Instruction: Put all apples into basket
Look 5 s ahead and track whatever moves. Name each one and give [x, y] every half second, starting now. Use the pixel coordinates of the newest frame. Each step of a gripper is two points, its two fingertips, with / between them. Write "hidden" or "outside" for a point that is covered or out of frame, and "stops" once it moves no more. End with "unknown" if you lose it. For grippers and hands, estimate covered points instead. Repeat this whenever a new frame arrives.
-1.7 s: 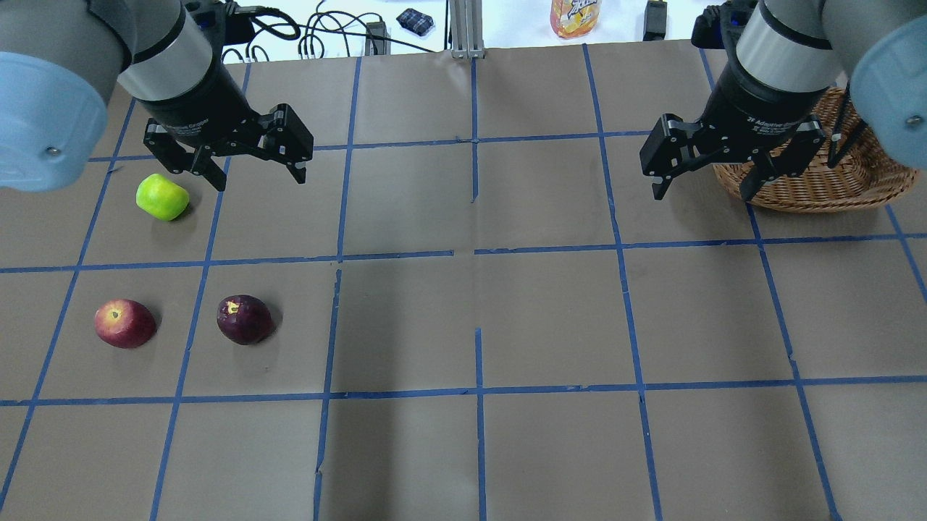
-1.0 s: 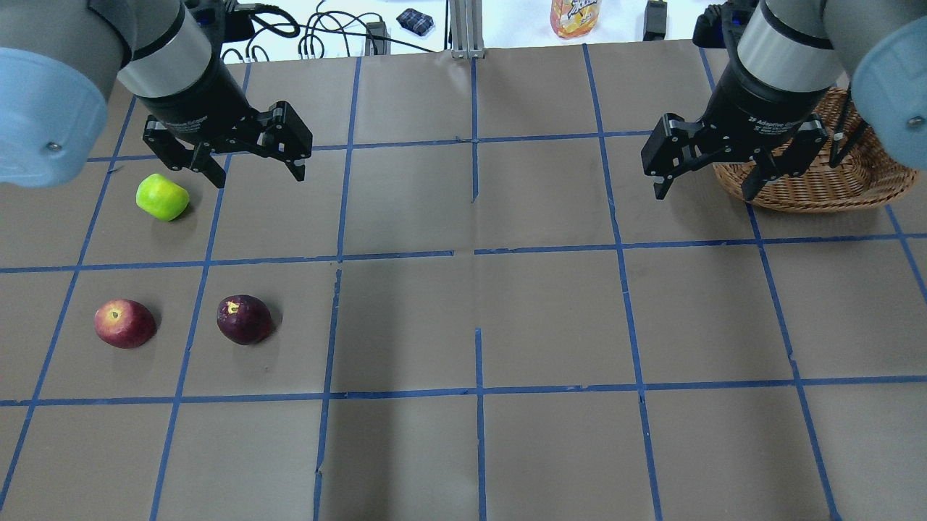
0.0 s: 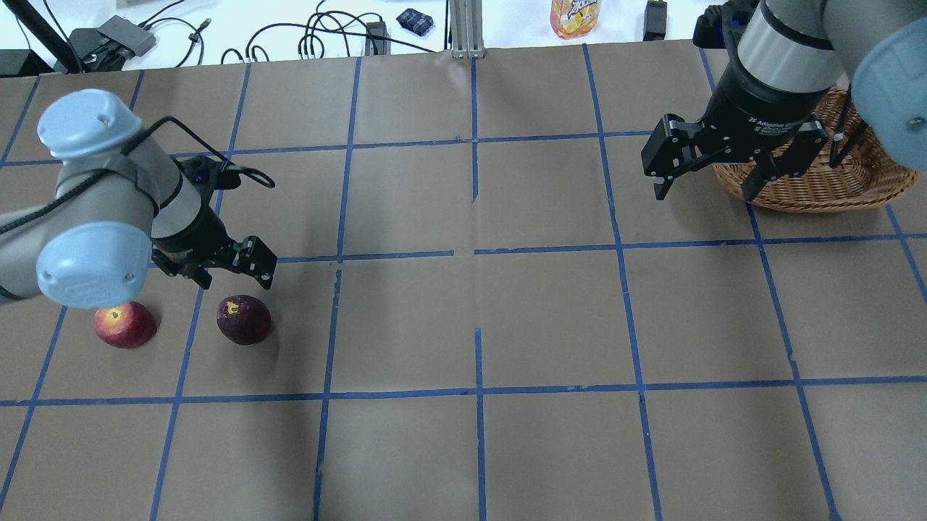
dark purple apple: [245, 318] [245, 318] [253, 309] [279, 288] [381, 253] [448, 242] [463, 246] stops
robot's left gripper: [211, 281]/[267, 281] [210, 317]/[262, 318] [221, 320]/[258, 320] [251, 288]/[288, 281] [364, 256]/[401, 241] [438, 247]/[472, 232] [443, 249]/[482, 234] [410, 206]/[464, 188] [280, 179]/[342, 173] [136, 188]/[200, 191] [61, 246]/[116, 249]
robot's right gripper: [661, 193]/[741, 194] [661, 193]/[742, 194] [661, 196]/[742, 197] [661, 198]/[741, 199] [660, 197]/[739, 198] [660, 199]/[739, 201] [654, 211]/[731, 213] [647, 207]/[721, 210] [591, 194]/[659, 201] [484, 210]/[544, 219] [448, 229]/[502, 238]

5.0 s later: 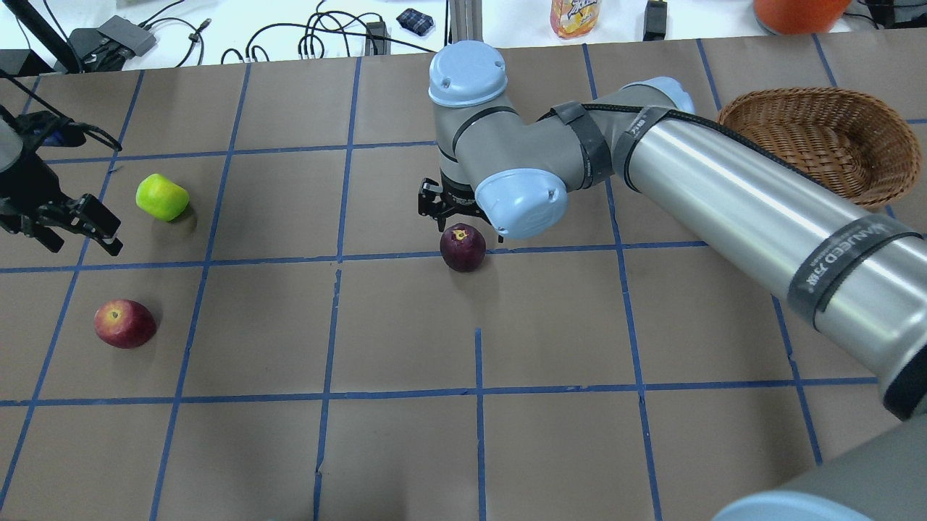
dark purple apple: [463, 246] [462, 247] [460, 247] [484, 215] [597, 152] [750, 129] [834, 136] [855, 148] stops
red apple: [126, 323] [126, 323] [126, 323] [134, 312] [204, 285] [325, 259] [418, 253] [462, 258] [466, 257] stops
robot's left gripper: [61, 246]/[116, 249] [87, 300]/[137, 303] [107, 326]/[152, 330] [107, 315]/[147, 320] [181, 291]/[225, 287] [304, 258]/[349, 246] [408, 256]/[449, 243] [445, 263]/[485, 253] [440, 251]/[489, 239] [389, 221]/[444, 216] [252, 201]/[310, 202]
robot's right gripper: [448, 229]/[502, 238] [440, 238]/[490, 248] [439, 242]/[484, 251] [452, 222]/[495, 231] [572, 139]/[620, 153] [738, 118]/[790, 124] [819, 135]/[867, 134] [833, 147]/[879, 144] [831, 151]/[875, 146] [835, 153]/[887, 147] [824, 138]/[881, 133]

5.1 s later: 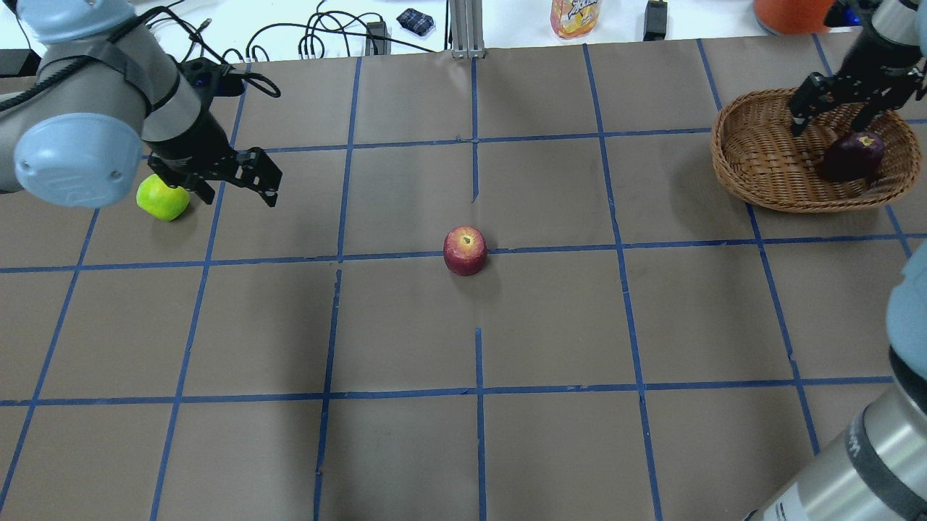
red apple: [465, 250] [465, 250] [465, 250] [465, 250] [465, 247] [466, 240] [466, 233] [552, 183] [693, 163] [792, 153] [810, 153]
green apple: [162, 197] [162, 197] [162, 197] [163, 198] [184, 193] [219, 185] [253, 177] [359, 191] [432, 233] [477, 262] [478, 267]
robot's left gripper: [212, 199]/[270, 201] [114, 195]/[163, 207] [123, 176]/[161, 199] [139, 178]/[172, 202] [148, 185]/[177, 206] [170, 169]/[202, 189] [236, 167]/[277, 175] [345, 190]/[390, 184] [440, 238]/[487, 231] [450, 257]/[497, 250] [443, 238]/[496, 229]
robot's right gripper: [793, 130]/[851, 126] [622, 136]/[681, 140] [508, 178]/[565, 190] [450, 209]/[501, 223] [444, 231]/[493, 245] [447, 246]/[493, 258] [451, 228]/[490, 239] [528, 172]/[571, 187] [682, 146]/[728, 155] [773, 155]/[818, 157] [789, 148]/[834, 147]

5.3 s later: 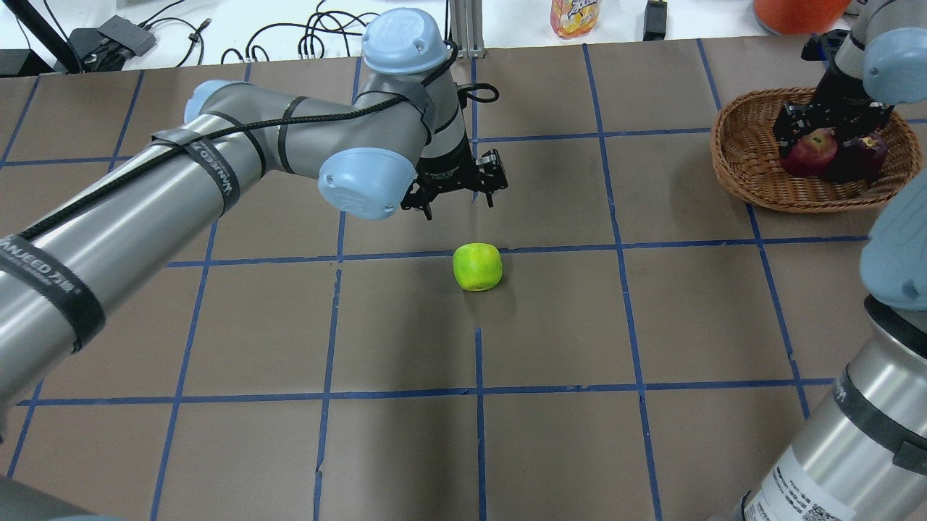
red apple: [810, 152] [815, 158] [821, 165] stops
robot's left gripper: [430, 215]/[486, 203] [350, 184]/[416, 171] [248, 179]/[321, 169] [223, 194]/[296, 185] stops
robot's right gripper: [786, 152]/[829, 150] [790, 161]/[832, 157] [798, 166]/[841, 161] [797, 163]/[850, 157] [750, 147]/[804, 146] [624, 147]/[681, 154] [523, 183]/[580, 187] [462, 216]/[516, 218] [458, 243]/[510, 244] [457, 254]/[509, 254] [449, 265]/[500, 264]

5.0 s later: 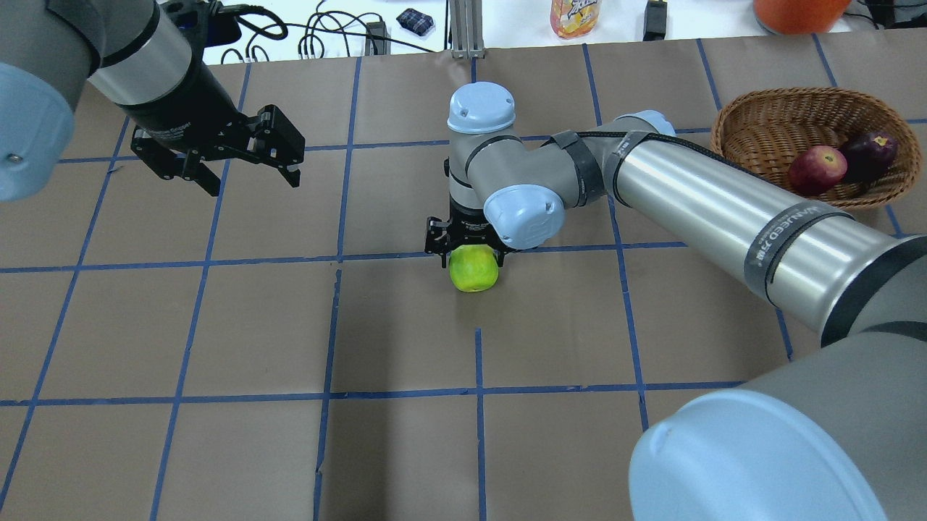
green apple: [474, 268] [479, 263] [545, 210] [695, 142] [765, 140] [772, 151] stops
robot's right gripper: [449, 265]/[500, 264] [454, 266]/[501, 265] [514, 202]/[564, 207] [677, 136]/[731, 142] [737, 137]/[789, 139] [748, 149]/[798, 149] [752, 152]/[806, 151] [763, 141]/[820, 140] [715, 118]/[779, 124] [687, 134]/[764, 145] [634, 156]/[713, 163]

